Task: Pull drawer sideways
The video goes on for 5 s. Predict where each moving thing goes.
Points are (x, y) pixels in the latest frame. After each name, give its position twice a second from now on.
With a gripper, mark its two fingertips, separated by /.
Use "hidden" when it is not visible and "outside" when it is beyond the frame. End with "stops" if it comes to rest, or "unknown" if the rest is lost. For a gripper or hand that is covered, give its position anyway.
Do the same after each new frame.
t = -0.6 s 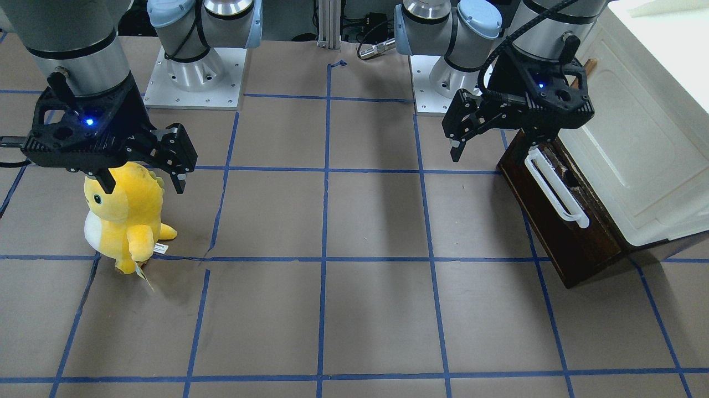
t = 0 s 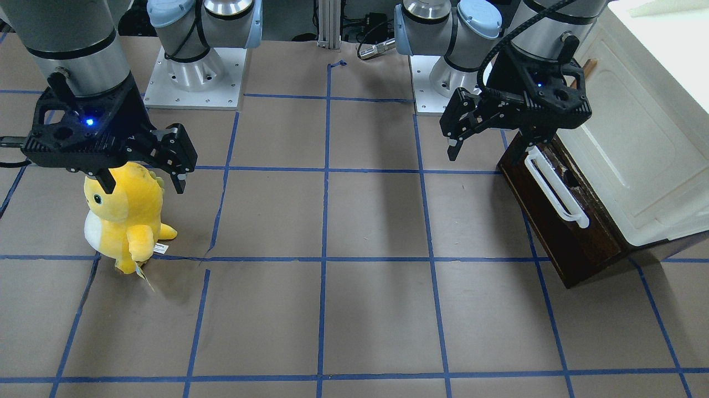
dark brown drawer with white handle: (585, 201) (585, 201) (585, 201) (585, 201) (585, 201) (585, 201) (584, 201) (583, 201) (583, 201) (576, 202) (569, 202)
robot's left gripper: (508, 162)/(453, 159) (498, 166)/(446, 166) (491, 167)/(449, 184) (520, 161)/(482, 182) (558, 171)/(522, 188) (563, 180)/(530, 196) (559, 184)/(539, 195) (554, 185)/(546, 189) (551, 186)/(544, 190) (544, 189)/(536, 193) (537, 192)/(530, 195)

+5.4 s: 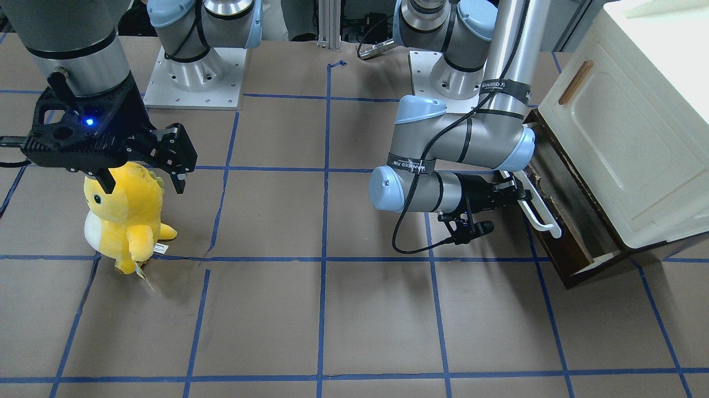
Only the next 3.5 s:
dark brown drawer with white handle: (564, 202) (556, 202) (549, 202) stops
robot's left gripper: (530, 195)/(523, 198) (523, 196)/(516, 199) (511, 196)/(504, 200) (509, 195)/(501, 199) (509, 184)/(475, 200) (496, 154)/(448, 170) (495, 136)/(443, 142) (504, 144)/(450, 149)

